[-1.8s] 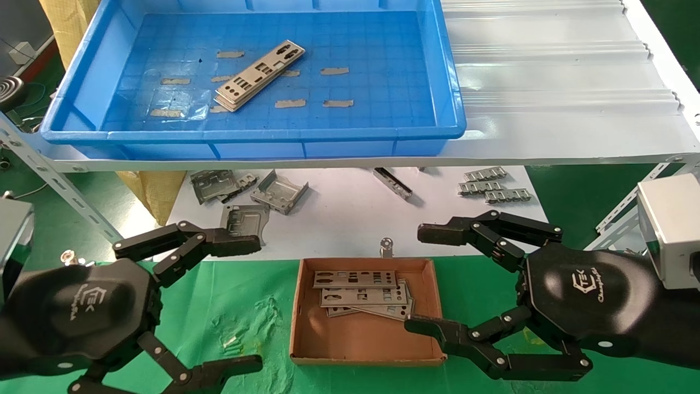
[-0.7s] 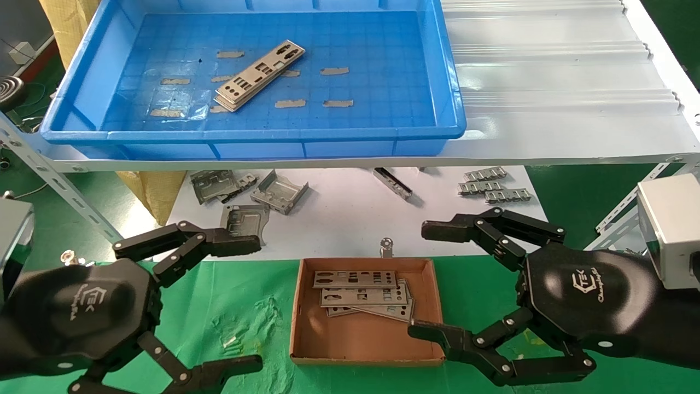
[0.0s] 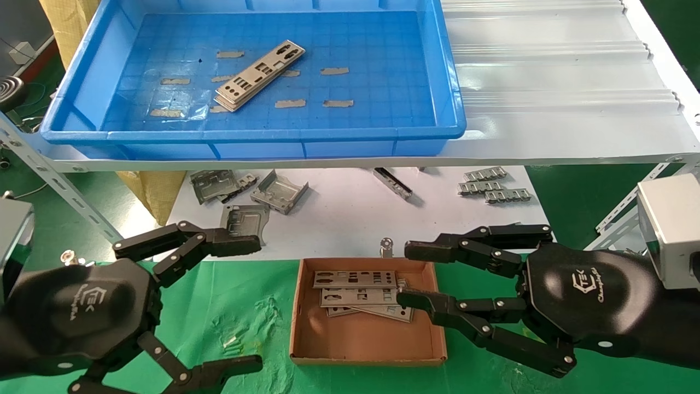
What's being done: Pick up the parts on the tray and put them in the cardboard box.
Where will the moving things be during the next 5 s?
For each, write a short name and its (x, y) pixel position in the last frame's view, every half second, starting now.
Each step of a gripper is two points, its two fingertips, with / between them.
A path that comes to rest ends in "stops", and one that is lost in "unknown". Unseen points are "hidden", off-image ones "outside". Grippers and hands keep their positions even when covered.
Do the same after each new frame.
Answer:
metal I/O shield plate: (260, 72) (260, 72) (260, 72) (260, 72) (260, 72) (260, 72) (260, 72) (260, 69) (258, 49) (261, 55) (264, 69)
metal I/O shield plate: (258, 78) (258, 78) (258, 78) (258, 78) (258, 78) (258, 78) (258, 78) (258, 75) (257, 55) (258, 60) (260, 74)
robot's left gripper: (253, 352)/(253, 257) (253, 352)/(253, 257) (258, 276)/(250, 198) (278, 55)/(247, 12) (290, 47)/(255, 20) (293, 67)/(259, 43) (293, 69)/(265, 47) (290, 62)/(274, 50) (287, 36)/(274, 25) (287, 42)/(274, 31) (291, 56)/(278, 45)
robot's right gripper: (404, 302)/(409, 248) (401, 281)/(402, 265) (401, 275)/(401, 270) (401, 275)/(401, 270) (401, 277)/(401, 269) (401, 289)/(404, 258) (408, 314)/(414, 239) (417, 331)/(423, 229) stops

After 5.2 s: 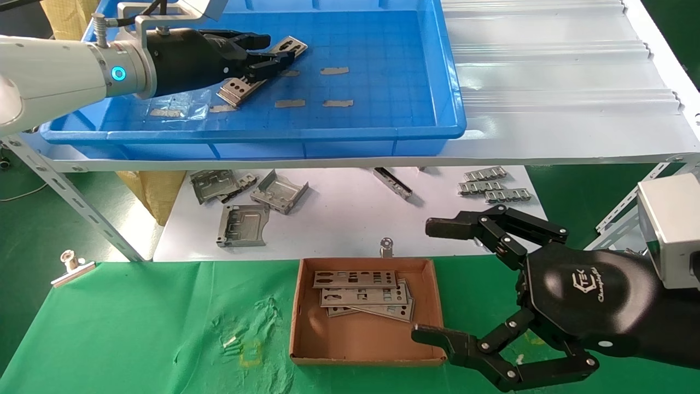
metal I/O shield plate: (264, 69) (264, 69) (264, 65) (266, 50) (288, 45) (345, 150) (349, 199) (353, 248) (357, 288) stops
robot's left gripper: (291, 55)/(277, 44) (293, 61)/(272, 45) (292, 59)/(275, 45) (289, 30)/(277, 19) (320, 34)/(309, 20) (352, 188)/(350, 168) (373, 280)/(372, 263) (379, 291)/(377, 274) (384, 296)/(382, 272) (389, 302)/(384, 258) (379, 297)/(372, 245)

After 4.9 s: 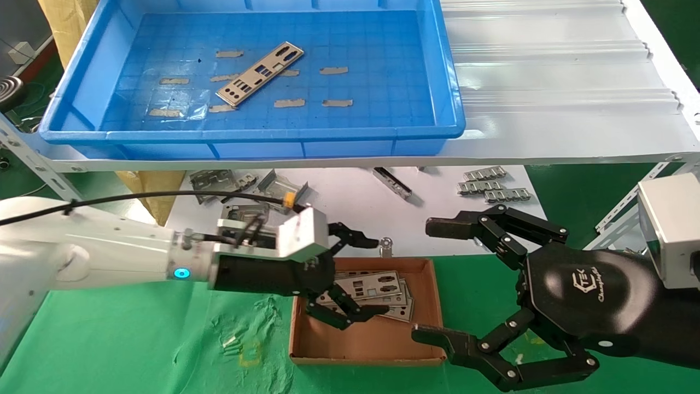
robot's left gripper: (382, 300)/(376, 249) (359, 281)/(348, 227) (324, 274)/(312, 215) (286, 293)/(277, 222) (254, 351)/(253, 256) (250, 359)/(251, 261) (252, 353)/(252, 257) stops

